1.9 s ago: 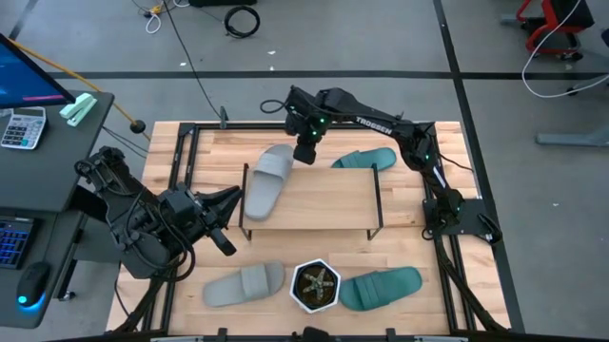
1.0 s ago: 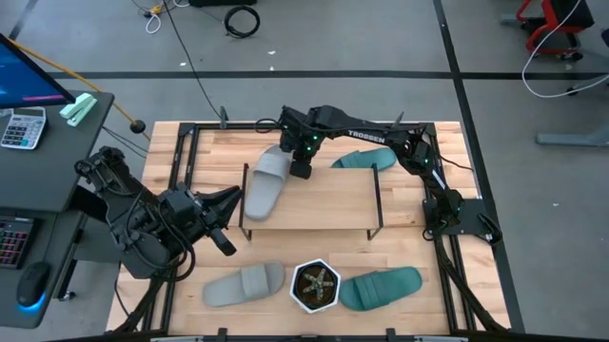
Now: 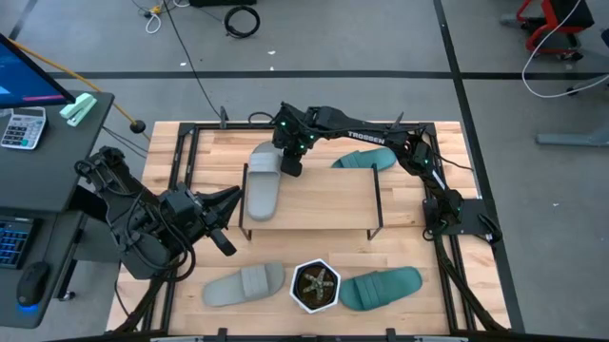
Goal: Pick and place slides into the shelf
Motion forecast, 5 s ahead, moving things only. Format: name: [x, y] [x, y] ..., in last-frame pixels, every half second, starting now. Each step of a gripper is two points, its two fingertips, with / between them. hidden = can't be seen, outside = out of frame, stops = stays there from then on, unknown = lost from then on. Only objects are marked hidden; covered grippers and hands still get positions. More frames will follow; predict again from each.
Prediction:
robot's left gripper: [239, 187]/[242, 190] [239, 187]/[242, 190] [239, 187]/[242, 190] [240, 187]/[242, 190] [257, 218]/[258, 221] [266, 253]/[268, 256] [237, 267]/[243, 268] [248, 277]/[253, 278] [234, 290]/[241, 292] [231, 299]/[240, 301] [246, 295]/[254, 296]
robot's right gripper: [283, 159]/[283, 159] [287, 159]/[287, 159] [298, 145]/[298, 145] [309, 173]/[309, 173] [341, 202]/[341, 202] [363, 208]/[363, 208] [380, 208]/[380, 207] [379, 208]/[379, 206] [378, 207]/[378, 204] [371, 202]/[371, 198] [369, 202]/[370, 199]

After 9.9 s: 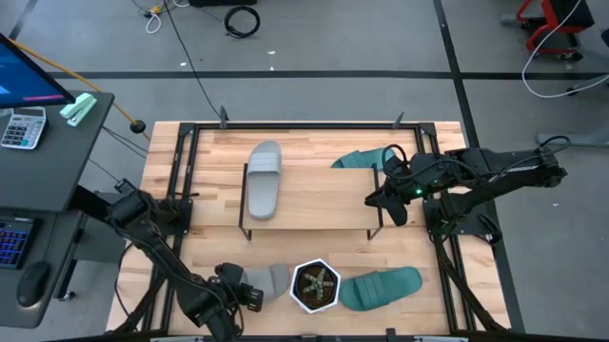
gray slide sandal: [249, 286] [246, 281] [237, 265] [252, 236] [268, 206] [284, 177] [290, 175] [297, 172] stops
robot's left gripper: [252, 289]/[252, 289] [248, 285]/[248, 285] [237, 270]/[237, 270] [241, 241]/[241, 241] [263, 199]/[263, 199] [284, 177]/[284, 177] [295, 167]/[295, 167] [301, 164]/[301, 164] [304, 169]/[304, 169] stops

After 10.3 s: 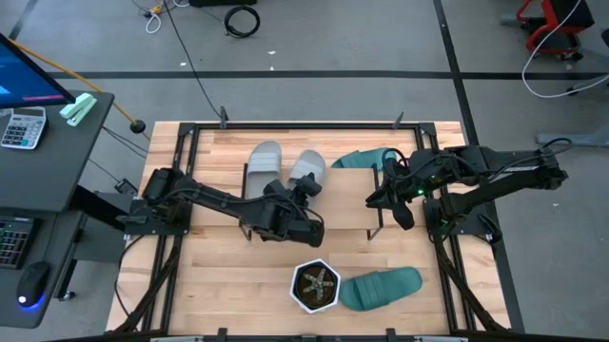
robot's left gripper: [306, 179]/[312, 172] [307, 175]/[309, 172] [305, 178]/[308, 175] [307, 183]/[314, 175] [312, 191]/[319, 183] [302, 183]/[308, 175] [287, 169]/[295, 166] [261, 153]/[269, 153] [251, 144]/[258, 145] stops
robot's right gripper: [366, 206]/[366, 202] [366, 207]/[366, 203] [367, 208]/[366, 204] [366, 208]/[366, 203] [366, 208]/[366, 203] [364, 204]/[363, 200] [342, 180]/[343, 177] [328, 168]/[329, 165] [322, 157]/[325, 154] [315, 156]/[319, 154] [311, 150]/[314, 149]

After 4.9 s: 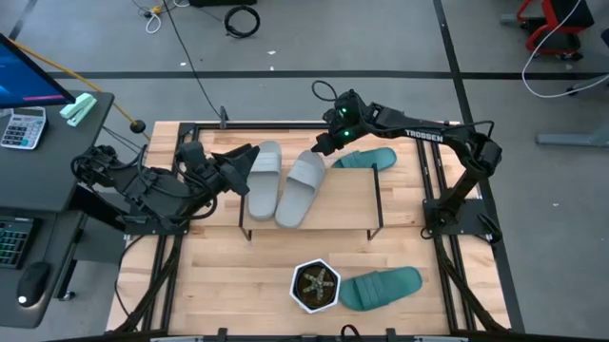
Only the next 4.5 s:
robot's right gripper: [311, 150]/[314, 149] [310, 151]/[314, 149] [305, 153]/[308, 151] [304, 147]/[305, 146] [302, 142]/[302, 142] [308, 140]/[309, 140] [305, 141]/[306, 141] [303, 142]/[306, 141] [303, 141]/[307, 140] [321, 127]/[323, 126]

